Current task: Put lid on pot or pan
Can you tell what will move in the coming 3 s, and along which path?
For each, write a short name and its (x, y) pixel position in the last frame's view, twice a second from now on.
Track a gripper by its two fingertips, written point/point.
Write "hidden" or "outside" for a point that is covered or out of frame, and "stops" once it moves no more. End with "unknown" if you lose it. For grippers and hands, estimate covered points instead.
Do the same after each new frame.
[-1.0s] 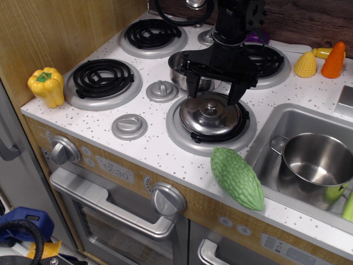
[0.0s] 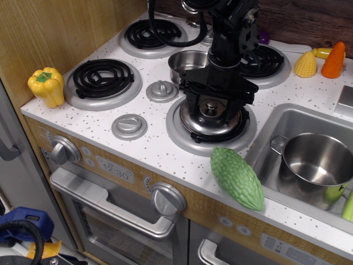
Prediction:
silver pot lid: (211, 114) (210, 113) (201, 103) (198, 72) (195, 54) (194, 60) (193, 65)
black robot gripper: (192, 114)/(229, 121) (200, 113)/(220, 117) (191, 99)/(207, 104) (188, 68)/(203, 74) (185, 50)/(199, 55) (181, 54)/(199, 60) (178, 57)/(200, 65)

